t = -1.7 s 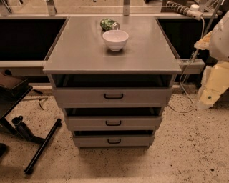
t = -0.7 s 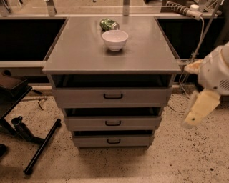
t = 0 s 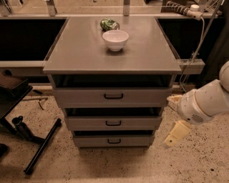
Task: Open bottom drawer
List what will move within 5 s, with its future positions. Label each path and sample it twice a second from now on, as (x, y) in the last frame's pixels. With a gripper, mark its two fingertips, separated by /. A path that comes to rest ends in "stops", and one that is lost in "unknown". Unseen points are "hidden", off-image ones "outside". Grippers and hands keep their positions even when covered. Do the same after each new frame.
robot gripper with yellow fingers: (167, 99)/(164, 146) (166, 99)/(163, 147) (159, 108)/(159, 155) (153, 115)/(150, 158) (150, 120)/(147, 161) (148, 125)/(146, 164) (147, 129)/(145, 167) (142, 137)/(141, 173) (139, 140)/(136, 174) (136, 140)/(131, 173) (133, 141)/(126, 172)

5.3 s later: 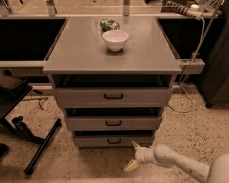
gray drawer with black handle: (114, 139) (114, 139) (114, 139) (114, 139) (114, 139) (114, 139) (114, 139) (114, 140) (114, 141) (114, 146) (114, 146)
robot gripper with yellow fingers: (132, 141)/(125, 171) (131, 140)/(124, 170) (132, 138)/(124, 166) (132, 134)/(124, 160) (133, 130)/(125, 155) (132, 130)/(125, 156) (131, 131)/(124, 157) (130, 132)/(124, 159) (128, 136)/(123, 164) (128, 143)/(122, 169) (128, 144)/(122, 170)

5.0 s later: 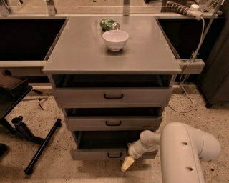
gray drawer with black handle: (114, 146) (114, 147) (114, 148) (114, 148) (114, 149) (114, 151) (114, 153) (114, 154) (114, 156) (114, 159) (114, 159)
robot gripper with yellow fingers: (128, 144)/(122, 170) (128, 146)/(123, 172) (129, 147)/(123, 174) (129, 149)/(123, 175) (129, 150)/(123, 177) (128, 153)/(124, 180) (128, 156)/(124, 182) (127, 160)/(125, 182) (127, 164)/(126, 182) (127, 168)/(128, 182) (127, 169)/(128, 182)

